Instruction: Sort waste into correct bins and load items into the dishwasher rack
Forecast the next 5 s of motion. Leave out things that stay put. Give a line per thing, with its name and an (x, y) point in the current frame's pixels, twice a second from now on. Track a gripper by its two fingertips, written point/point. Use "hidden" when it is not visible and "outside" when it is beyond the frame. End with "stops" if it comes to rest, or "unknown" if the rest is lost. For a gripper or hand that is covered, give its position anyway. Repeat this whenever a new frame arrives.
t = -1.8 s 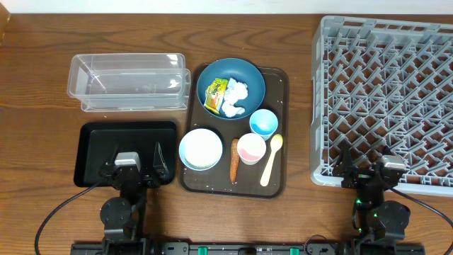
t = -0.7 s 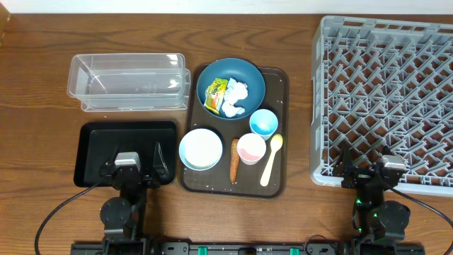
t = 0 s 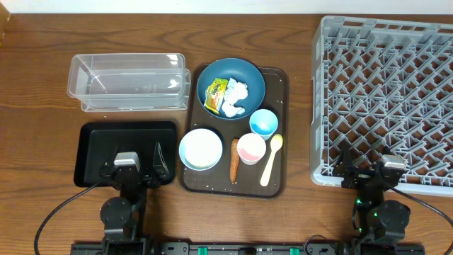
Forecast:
crumpled white tissue: (231, 108) (231, 108) (231, 108) (231, 108) (231, 108) (231, 108) (231, 108) (231, 108) (227, 105) (224, 101) (224, 101)
robot's left gripper: (120, 145)/(158, 144) (119, 136)/(157, 134) (124, 124)/(161, 122) (132, 104)/(168, 102) (198, 65)/(230, 73) (227, 82)/(250, 90) (232, 84)/(248, 90) (243, 89)/(244, 90) (229, 68)/(230, 68) (161, 59)/(162, 59) (168, 63)/(185, 63)
robot's right gripper: (345, 143)/(383, 147) (356, 120)/(397, 127) (353, 107)/(393, 114) (354, 103)/(394, 109) (353, 103)/(394, 110) (353, 106)/(393, 112) stops

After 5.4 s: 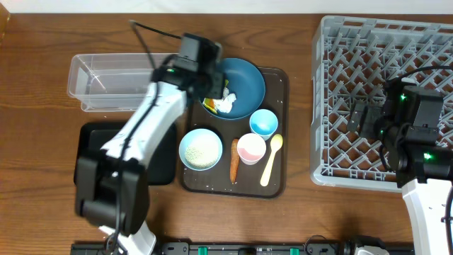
crumpled white tissue: (224, 101) hidden hidden hidden hidden (150, 94) stops
robot's left gripper: (211, 83)/(226, 86) (224, 105)/(235, 108) (226, 91)/(226, 91) (165, 58)/(166, 58) (151, 63)/(169, 63) (199, 71)/(216, 75) (214, 91)/(228, 96) (213, 94)/(225, 98) (218, 97)/(219, 97) (214, 84)/(227, 88) (216, 83)/(231, 88)

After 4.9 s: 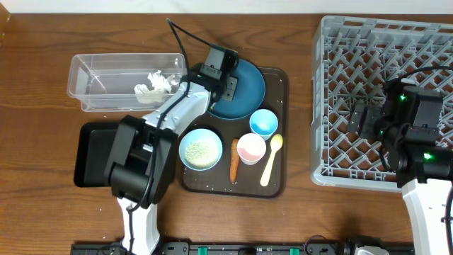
yellow-green snack wrapper: (214, 94) (217, 96) hidden hidden hidden (136, 84) (137, 83) (137, 83) (137, 83) hidden hidden
light blue cup: (263, 124) (263, 124) (263, 124) (263, 124) (263, 124) (263, 124) (263, 124) (263, 124) (262, 118) (258, 90) (254, 64)
robot's left gripper: (216, 80)/(231, 86) (218, 89)/(228, 92) (222, 91)/(223, 91) (198, 64)/(198, 64) (136, 68)/(137, 68) (134, 75)/(149, 72) (174, 65)/(192, 67) (243, 101)/(258, 107) (250, 118)/(259, 121) (258, 104)/(259, 105) (244, 61)/(244, 61)
robot's right gripper: (352, 109)/(393, 115) (352, 109)/(393, 115) (352, 109)/(393, 115) (352, 109)/(393, 115) (352, 109)/(393, 115) (352, 109)/(393, 115) (352, 109)/(393, 115) (352, 109)/(393, 115) (352, 109)/(393, 115) (356, 108)/(395, 115) (313, 87)/(342, 77)

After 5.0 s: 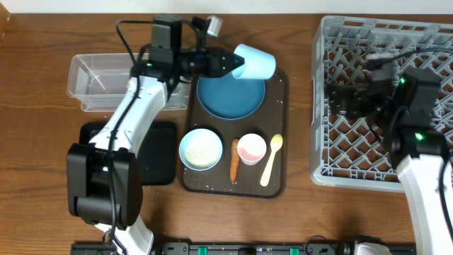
light blue cup: (253, 63) (263, 74) (269, 78) (271, 79) (271, 77) (280, 83) (340, 81) hidden hidden hidden (449, 152)
robot's left gripper: (243, 60)/(244, 60) (256, 72)/(256, 72) (260, 75)/(261, 75) (263, 76)/(263, 76) (262, 75)/(263, 75) (228, 85)/(235, 83) (188, 94)/(199, 93) (184, 95)/(195, 94) stops
robot's right gripper: (318, 86)/(350, 79) (282, 100)/(289, 74) (273, 98)/(278, 68) (267, 95)/(271, 73) (267, 93)/(271, 76) (272, 91)/(283, 85) (329, 85)/(351, 86) (437, 89)/outside outside outside outside

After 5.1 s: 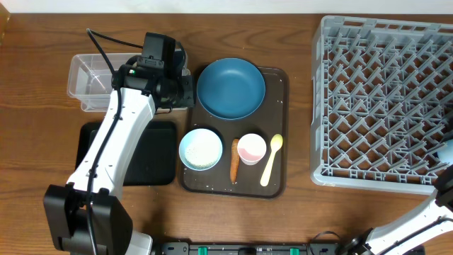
pink cup: (251, 149) (251, 149) (251, 149) (251, 149) (250, 143) (256, 107) (239, 54) (244, 63) (244, 65) (245, 67) (287, 60)
robot's left gripper: (183, 95)/(195, 94) (201, 101)/(217, 102) (222, 128)/(238, 132) (230, 141)/(243, 147) (238, 141)/(239, 142) (244, 92)/(244, 92) (226, 53)/(226, 53) (229, 62)/(230, 62) (230, 64)/(230, 64) (229, 64)/(230, 64) (218, 78)/(229, 75)
robot's right gripper: outside (433, 88)/outside (372, 71)/(404, 80) (370, 71)/(403, 80) (370, 71)/(403, 80) (371, 69)/(406, 77) (323, 66)/(337, 53) (266, 84)/(266, 53) (248, 86)/(245, 59) (246, 81)/(245, 64) (279, 75)/(290, 67)

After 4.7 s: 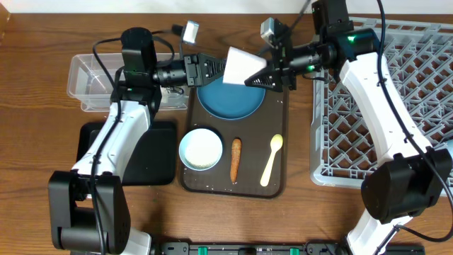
pink cup: (245, 68) (314, 55) (409, 87) (445, 113) (439, 127) (437, 128) (435, 130) (435, 130) (435, 130) hidden hidden
robot's left gripper: (227, 67)/(232, 67) (206, 84)/(222, 80) (159, 91)/(189, 88) (153, 93)/(184, 90) (151, 96)/(185, 93) stops
robot's right gripper: (248, 80)/(251, 67) (327, 68)/(344, 64) (424, 88)/(446, 96) (447, 114)/outside (433, 121)/outside (428, 108)/outside (412, 93)/(422, 97) (426, 130)/(426, 130) (440, 128)/(440, 128) (447, 116)/outside (442, 86)/outside

